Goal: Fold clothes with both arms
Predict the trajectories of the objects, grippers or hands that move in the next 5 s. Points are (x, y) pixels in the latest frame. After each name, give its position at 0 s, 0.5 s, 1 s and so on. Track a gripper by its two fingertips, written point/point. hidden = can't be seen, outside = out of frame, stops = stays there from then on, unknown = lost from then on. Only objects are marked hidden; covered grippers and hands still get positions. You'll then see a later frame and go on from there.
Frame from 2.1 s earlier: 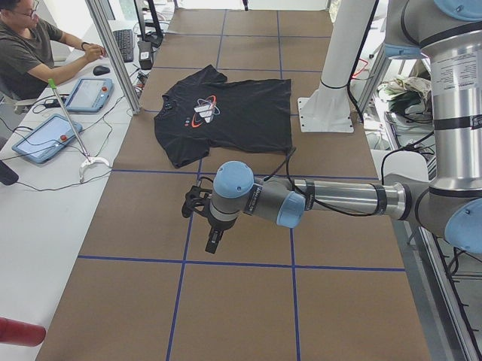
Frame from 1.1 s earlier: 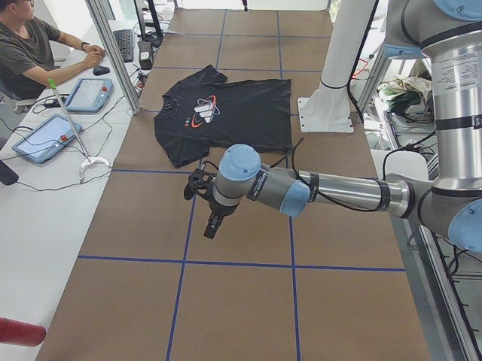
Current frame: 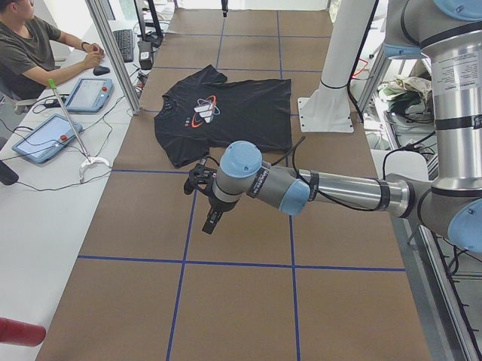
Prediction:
robot's left gripper: (208, 228)/(220, 205) (207, 226)/(220, 202) (207, 225)/(220, 202) (206, 225)/(219, 201) (206, 225)/(219, 202) (206, 225)/(219, 201) (206, 224)/(219, 201) (206, 225)/(219, 201) (205, 223)/(218, 200) (190, 199)/(204, 177) (163, 175)/(175, 155)
robot's right gripper: (227, 16)/(228, 11) (213, 35)/(215, 31) (211, 53)/(213, 48) (212, 62)/(212, 57) (212, 66)/(212, 62) (212, 66)/(212, 65) (206, 65)/(206, 65) (198, 81)/(198, 81) (197, 90)/(197, 90) (198, 91)/(198, 89) (202, 87)/(203, 83)

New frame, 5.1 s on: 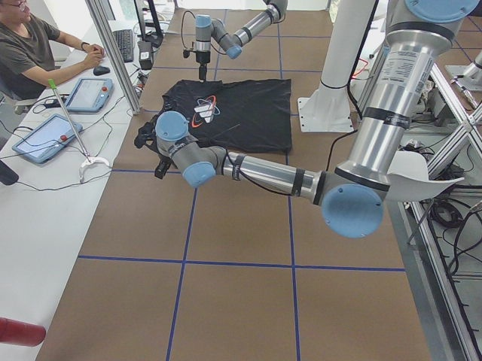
robot's left gripper: (163, 172)/(175, 152) (166, 165)/(174, 146) (159, 165)/(165, 149) (166, 166)/(170, 158) (167, 166)/(171, 158) (173, 166)/(176, 157) (177, 170)/(180, 161) (177, 169)/(180, 160) (176, 168)/(179, 160) (176, 168)/(179, 162) (177, 158)/(177, 158)
robot's right gripper: (203, 86)/(205, 81) (215, 77)/(216, 74) (220, 65)/(221, 62) (223, 60)/(224, 58) stops

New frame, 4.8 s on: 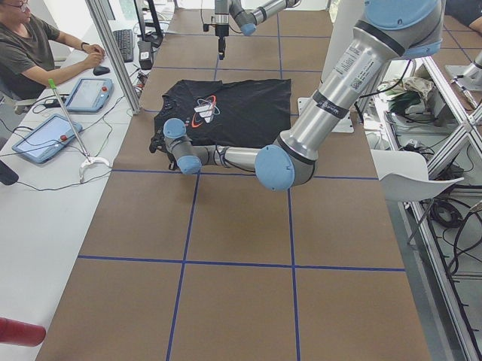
robot's left gripper: (177, 164)/(177, 164) (180, 135)/(180, 135) (183, 117)/(183, 116) (185, 116)/(185, 116) (186, 117)/(187, 110) (185, 111)/(187, 98) (187, 112)/(189, 99) (189, 114)/(191, 100) stops
robot's right gripper: (222, 59)/(223, 57) (222, 59)/(224, 57) (222, 58)/(223, 56) (223, 58)/(224, 56) (223, 59)/(225, 57) (235, 70)/(241, 68) (259, 74)/(266, 72) (275, 75)/(281, 71) (281, 77)/(286, 72) (284, 80)/(289, 74) (286, 82)/(291, 76)

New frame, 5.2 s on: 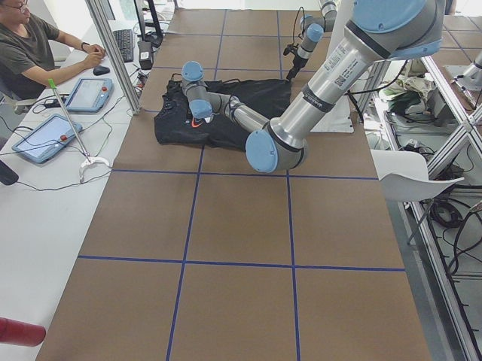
robot's left gripper: (190, 117)/(192, 102) (190, 118)/(192, 103) (190, 119)/(192, 105) (191, 119)/(192, 104) (216, 122)/(215, 106) (255, 132)/(252, 117) (273, 142)/(269, 128) (285, 151)/(281, 138) (290, 152)/(286, 142) (289, 148)/(289, 146) (296, 130)/(296, 129)
robot's right gripper: (287, 83)/(293, 76) (288, 83)/(293, 78) (288, 82)/(291, 79) (289, 80)/(289, 80) (291, 75)/(291, 74) stops

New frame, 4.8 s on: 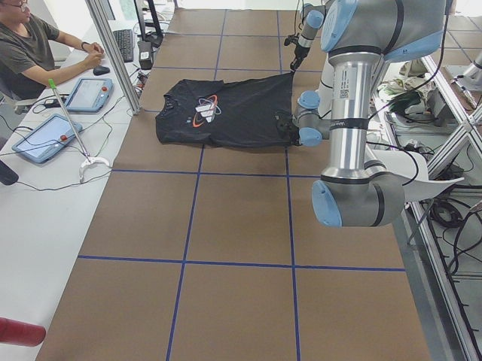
black printed T-shirt: (227, 112) (228, 110) (223, 111) (217, 111) (208, 112) (206, 111) (203, 111) (197, 112) (192, 113) (187, 114) (185, 116)
robot's left gripper: (293, 138)/(292, 138) (300, 117)/(299, 117) (282, 105)/(281, 105) (246, 113)/(246, 112) (216, 123)/(215, 122) (193, 135)/(193, 134) (184, 140)/(184, 139) (175, 141)/(175, 140) (171, 140)/(171, 139) (164, 138)/(163, 137) (163, 144)/(162, 143)
robot's right gripper: (292, 73)/(292, 73) (293, 67)/(294, 67) (282, 62)/(282, 62) (255, 61)/(256, 61) (231, 59)/(231, 59) (214, 62)/(214, 62) (205, 66)/(205, 66) (197, 71)/(198, 71) (187, 69)/(188, 69) (182, 67)/(182, 67) (177, 72)/(178, 72)

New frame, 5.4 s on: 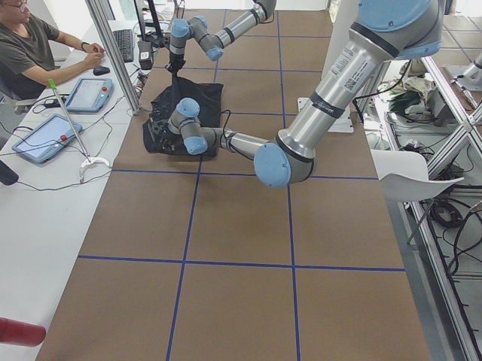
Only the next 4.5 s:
black printed T-shirt: (184, 118) (184, 119) (184, 120) (184, 120) (184, 120) (184, 120) (184, 120) (194, 116) (219, 107) (232, 102)
robot's left gripper: (162, 148)/(162, 146) (161, 151)/(159, 145) (160, 150)/(157, 143) (160, 146)/(157, 138) (160, 145)/(157, 137) (160, 145)/(157, 136) (160, 145)/(157, 136) (160, 144)/(157, 136) (164, 137)/(161, 128) (182, 124)/(179, 115)
robot's right gripper: (175, 75)/(175, 75) (174, 76)/(175, 76) (169, 77)/(178, 73) (196, 77)/(205, 75) (213, 82)/(223, 79) (218, 86)/(227, 84) (221, 87)/(224, 87) (227, 82)/(227, 82) (260, 73)/(261, 73) (293, 71)/(294, 71)

